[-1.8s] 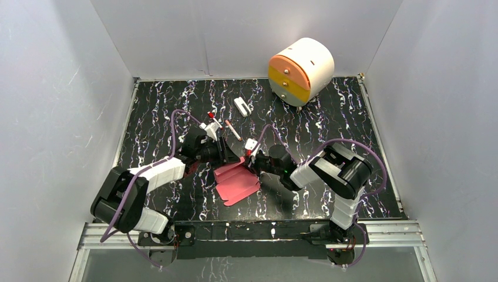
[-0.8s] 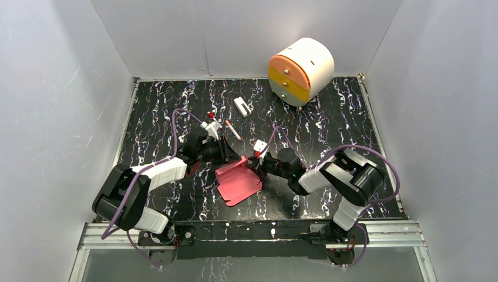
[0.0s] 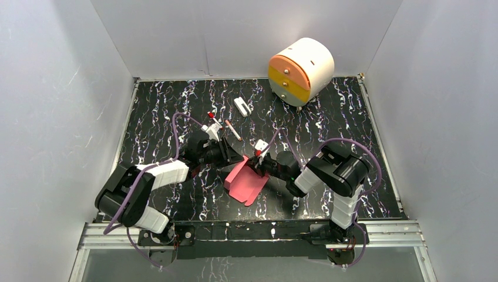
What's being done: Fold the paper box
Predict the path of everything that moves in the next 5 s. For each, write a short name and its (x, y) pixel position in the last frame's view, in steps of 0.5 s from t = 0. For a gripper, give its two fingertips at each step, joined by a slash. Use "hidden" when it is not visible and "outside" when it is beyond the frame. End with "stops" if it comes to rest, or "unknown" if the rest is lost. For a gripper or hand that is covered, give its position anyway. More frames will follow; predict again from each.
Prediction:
pink paper box: (246, 181) (247, 181) (247, 180) (247, 180) (246, 180) (246, 179) (245, 179) (244, 177) (243, 176) (243, 173) (242, 169)
robot's left gripper: (240, 161)/(244, 159) (240, 160)/(244, 158) (239, 159)/(242, 157) (239, 159)/(242, 157) (239, 159)/(242, 158) (239, 157)/(242, 156) (238, 157)/(242, 156) (239, 157)/(242, 156) (239, 157)/(242, 155) (233, 160)/(241, 157) (223, 154)/(236, 153)
robot's right gripper: (244, 161)/(245, 160) (245, 161)/(246, 159) (243, 159)/(245, 156) (242, 158)/(243, 156) (243, 155)/(243, 155) (243, 160)/(247, 156) (245, 160)/(248, 156) (242, 156)/(244, 154) (244, 154)/(244, 153) (244, 152)/(247, 150) (248, 158)/(261, 149)

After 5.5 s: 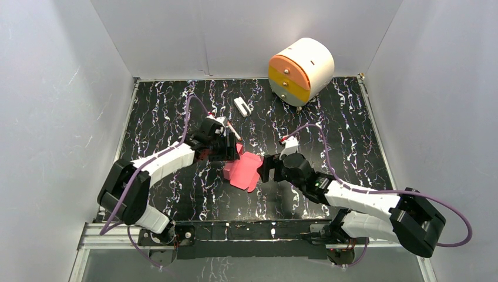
pink paper box: (243, 169) (242, 169) (243, 165) (245, 160) (234, 144) (227, 145) (241, 159) (254, 171) (253, 172) (247, 173) (247, 172)
robot's left gripper: (225, 159)/(239, 158) (228, 163)/(234, 162) (230, 164)/(235, 162) (222, 159)/(234, 156) (200, 159)/(216, 155) (195, 164)/(212, 159) (195, 160)/(214, 154) (211, 142)/(230, 144) (202, 140)/(222, 144) (196, 151)/(216, 154) (206, 154)/(224, 159)
robot's right gripper: (258, 169)/(276, 164) (256, 170)/(274, 169) (257, 161)/(262, 161) (254, 149)/(254, 149) (242, 132)/(242, 132) (237, 134)/(237, 134) (249, 144)/(249, 144) (258, 158)/(258, 158) (250, 154)/(250, 154) (243, 160)/(244, 151) (256, 157)/(265, 139)

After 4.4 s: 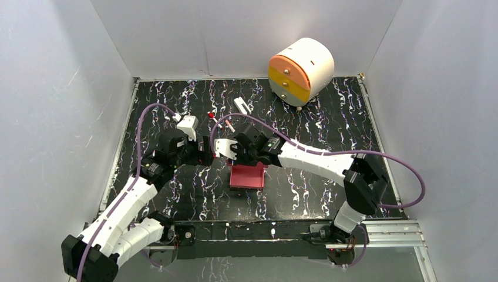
robot's left gripper: (194, 151)/(215, 153) (203, 154)/(222, 159) (214, 154)/(230, 159) (220, 157)/(233, 162) (223, 161)/(232, 164) (227, 163)/(232, 165) (219, 153)/(230, 158) (219, 153)/(232, 162) (224, 156)/(233, 164) (229, 160)/(232, 163) (229, 161)/(230, 163)
robot's right gripper: (243, 161)/(244, 154) (252, 157)/(259, 138) (268, 168)/(276, 156) (267, 162)/(274, 153) (267, 165)/(274, 156) (267, 166)/(274, 157) (270, 160)/(278, 151) (271, 164)/(277, 155) (271, 159)/(279, 150) stops

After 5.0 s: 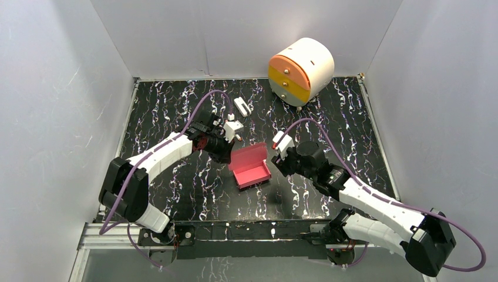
robot's left gripper: (230, 161)/(231, 162) (228, 161)/(229, 162) (228, 161)/(229, 161) (228, 159)/(229, 160) (228, 159)/(229, 160) (228, 159)/(229, 160) (229, 156)/(230, 157) (230, 156)/(231, 157) (229, 152)/(232, 157) (225, 147)/(233, 157) (219, 141)/(232, 153)
robot's right gripper: (274, 162)/(281, 153) (271, 161)/(278, 152) (267, 159)/(274, 150) (260, 158)/(267, 149) (254, 164)/(259, 154) (253, 163)/(259, 153) (254, 160)/(260, 150) (256, 163)/(262, 154) (262, 161)/(268, 152) (272, 152)/(279, 143) (272, 153)/(279, 145)

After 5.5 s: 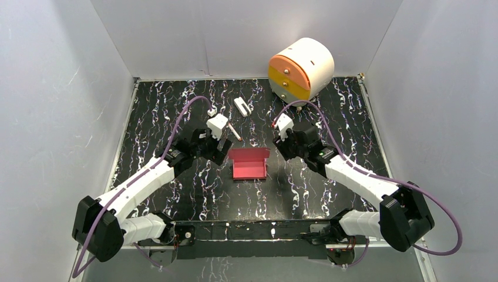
robot's left gripper: (208, 140)/(227, 153) (206, 141)/(226, 153) (206, 141)/(225, 153) (211, 147)/(227, 160) (218, 146)/(231, 157) (221, 145)/(232, 156) (221, 146)/(232, 156) (222, 150)/(231, 159) (229, 154)/(232, 157) stops
robot's right gripper: (279, 148)/(287, 141) (292, 143)/(301, 137) (294, 143)/(303, 137) (293, 142)/(303, 137) (292, 143)/(301, 137) (289, 144)/(298, 138) (287, 148)/(295, 142) (284, 152)/(293, 145) (277, 160)/(284, 152) (272, 159)/(279, 151) (270, 154)/(277, 146)

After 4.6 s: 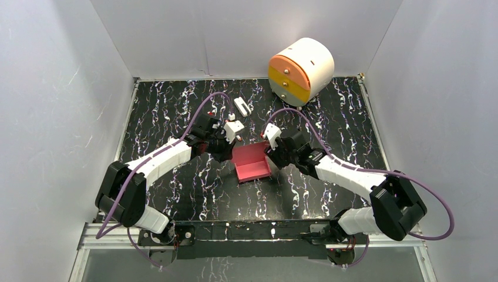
robot's left gripper: (231, 156)/(232, 158) (230, 154)/(232, 157) (216, 138)/(229, 149) (184, 129)/(209, 134) (187, 133)/(211, 139) (185, 136)/(209, 139) (179, 136)/(202, 135) (161, 149)/(182, 142) (161, 149)/(182, 144) (162, 150)/(184, 145) (160, 143)/(182, 139)
robot's right gripper: (272, 159)/(279, 151) (270, 153)/(278, 145) (279, 154)/(287, 146) (287, 157)/(296, 149) (287, 156)/(296, 149) (294, 158)/(303, 151) (306, 158)/(316, 152) (310, 164)/(319, 159) (303, 149)/(324, 143) (299, 144)/(320, 139) (292, 147)/(311, 139)

